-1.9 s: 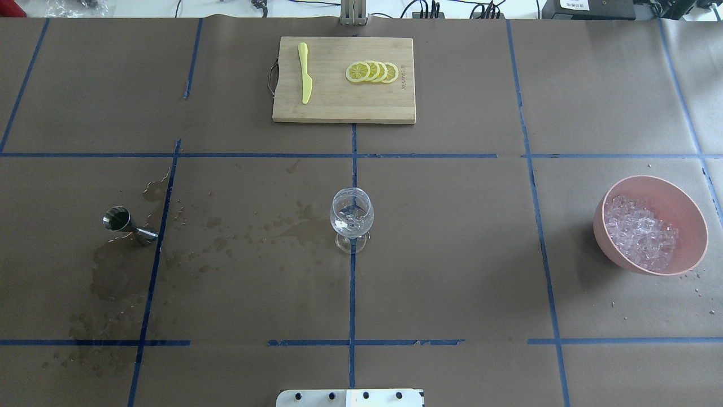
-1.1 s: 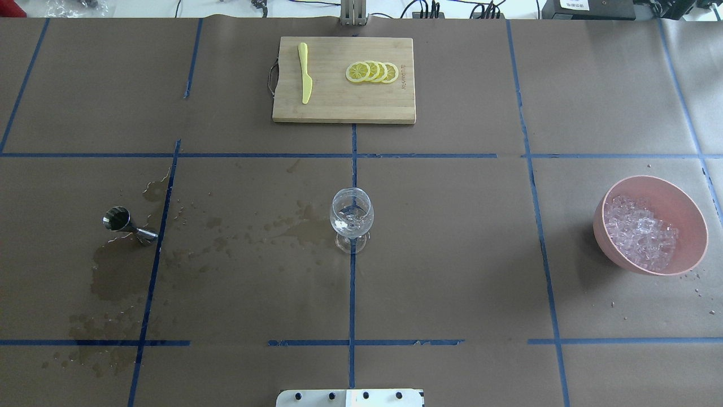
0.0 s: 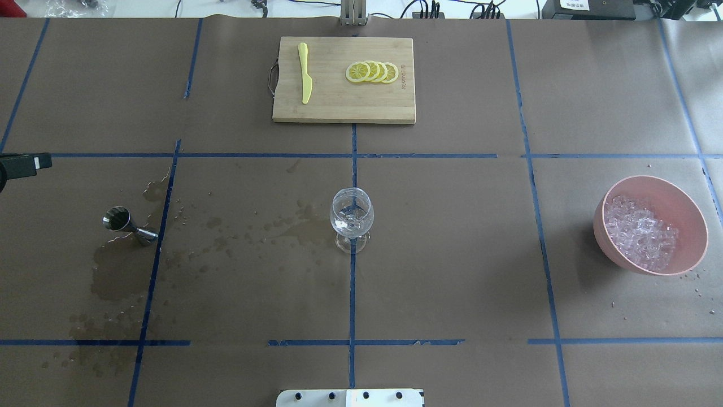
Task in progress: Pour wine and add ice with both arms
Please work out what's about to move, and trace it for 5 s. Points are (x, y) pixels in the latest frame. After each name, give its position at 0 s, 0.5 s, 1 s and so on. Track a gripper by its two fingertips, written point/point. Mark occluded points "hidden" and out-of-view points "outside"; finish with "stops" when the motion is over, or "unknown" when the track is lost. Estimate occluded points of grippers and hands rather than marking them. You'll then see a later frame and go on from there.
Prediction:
robot's left gripper: (3, 154)/(50, 160) (42, 187)/(90, 189) (75, 212)/(121, 213) (89, 222)/(135, 222) (95, 222)/(140, 222) (107, 217)/(150, 215) (114, 213)/(149, 212) (124, 218)/(154, 217) (132, 222)/(154, 221) (138, 221)/(149, 220) (139, 217)/(150, 217)

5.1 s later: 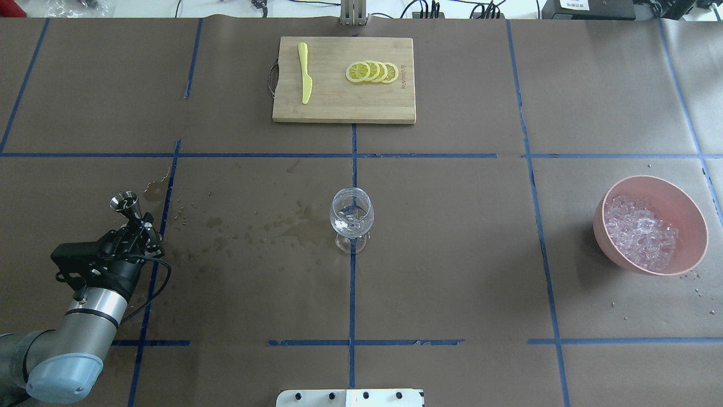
steel jigger: (134, 216) (146, 201) (156, 196) (165, 195) (186, 191) (206, 182) (226, 173) (243, 167) (257, 163) (272, 160) (283, 161)
robot's left gripper: (140, 216)/(151, 215) (151, 204)/(162, 203) (162, 198)/(173, 197) (169, 197)/(180, 196) (193, 194)/(203, 193) (221, 185)/(231, 184) (232, 176)/(243, 175) (243, 165)/(254, 166) (256, 161)/(268, 163) (271, 159)/(283, 162) (279, 161)/(292, 166)

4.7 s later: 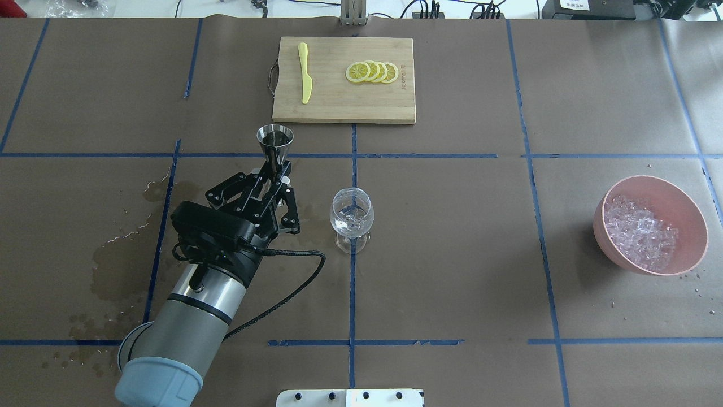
steel jigger: (278, 158) (287, 162) (295, 166) (304, 171) (312, 179) (314, 183) (311, 185) (307, 188) (304, 191) (299, 193) (293, 194)
robot's left gripper: (276, 160)/(289, 164) (279, 160)/(292, 165) (286, 163)/(298, 169) (293, 168)/(304, 175) (299, 175)/(309, 183) (298, 177)/(307, 184) (296, 174)/(303, 182) (296, 178)/(302, 186) (297, 181)/(301, 189) (294, 181)/(297, 188) (290, 185)/(295, 192)

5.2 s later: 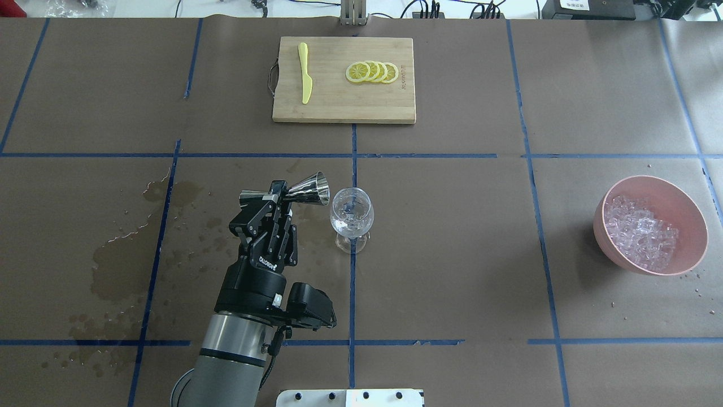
steel jigger: (290, 194) (277, 177) (259, 166) (234, 165) (181, 168) (92, 177) (36, 183) (37, 184) (51, 192) (67, 201) (86, 212)
robot's left gripper: (282, 183)/(288, 190) (264, 172)/(276, 178) (250, 161)/(263, 166) (224, 162)/(238, 167) (180, 164)/(194, 169) (86, 170)/(102, 175) (24, 171)/(41, 177) (27, 173)/(44, 179) (35, 175)/(52, 181) (59, 190)/(74, 195) (100, 210)/(112, 215)
robot's right gripper: outside outside (692, 128)/outside (682, 131)/outside (677, 133)/(718, 146) (676, 132)/(718, 146) (676, 132)/(717, 145) (675, 131)/(717, 144) (672, 133)/(714, 145) (666, 135)/(708, 148) (666, 136)/(708, 148)

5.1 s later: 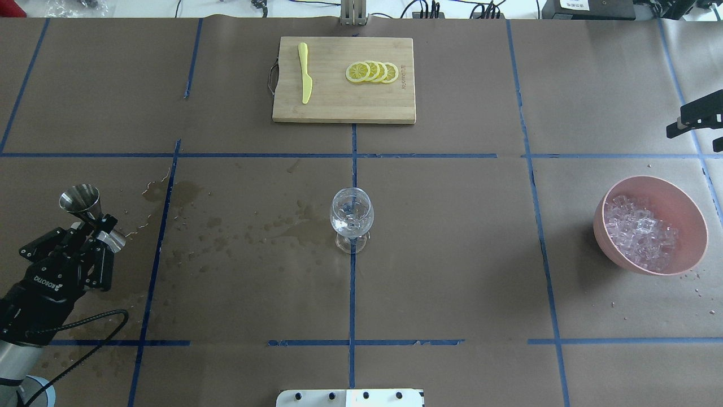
steel jigger: (90, 215) (90, 214) (103, 212) (111, 200) (112, 188) (115, 189) (109, 187) (96, 182) (87, 174) stops
robot's left gripper: (101, 211)/(112, 216) (102, 211)/(112, 215) (110, 211)/(123, 215) (111, 197)/(125, 202) (108, 184)/(121, 188) (122, 191)/(134, 193) (115, 188)/(126, 189) (101, 182)/(112, 184) (94, 174)/(105, 175) stops
robot's right gripper: (666, 136)/(708, 148) (665, 135)/(707, 148) (665, 133)/(707, 146) (665, 132)/(708, 144) (662, 128)/(705, 140) (659, 123)/(702, 134) (658, 123)/(701, 134) (657, 134)/(701, 144) (639, 171)/(685, 179) (617, 203)/(662, 213) (618, 215)/(663, 226)

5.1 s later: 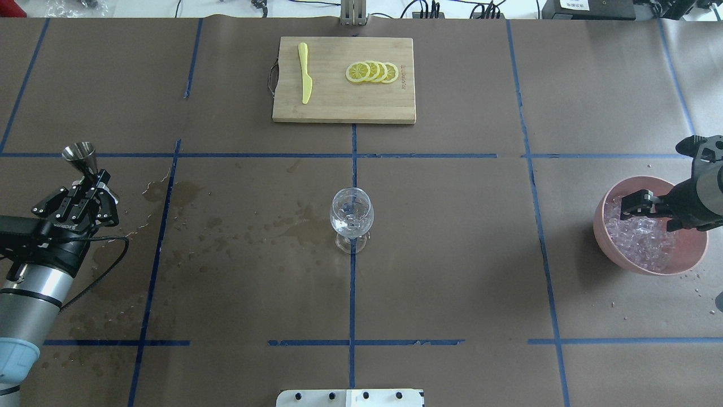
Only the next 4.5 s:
steel jigger: (88, 171) (90, 171) (94, 170) (100, 169) (99, 172) (91, 177) (90, 181) (87, 184) (93, 191) (96, 197)
clear ice cube: (634, 223) (635, 226) (637, 225) (630, 217) (618, 207) (612, 201) (595, 192) (585, 185) (577, 181) (577, 181)
robot's left gripper: (95, 171)/(106, 172) (97, 171)/(108, 172) (100, 171)/(111, 172) (108, 170)/(119, 171) (109, 174)/(120, 175) (98, 178)/(108, 178) (98, 180)/(108, 180) (94, 183)/(104, 183) (99, 190)/(109, 189) (101, 196)/(111, 195)
robot's right gripper: (619, 216)/(663, 227) (624, 222)/(654, 229) (631, 222)/(642, 225) (622, 212)/(633, 215) (610, 201)/(621, 204) (604, 196)/(616, 198) (587, 185)/(598, 188) (575, 179)/(587, 182) (571, 175)/(581, 178) (570, 174)/(581, 178)

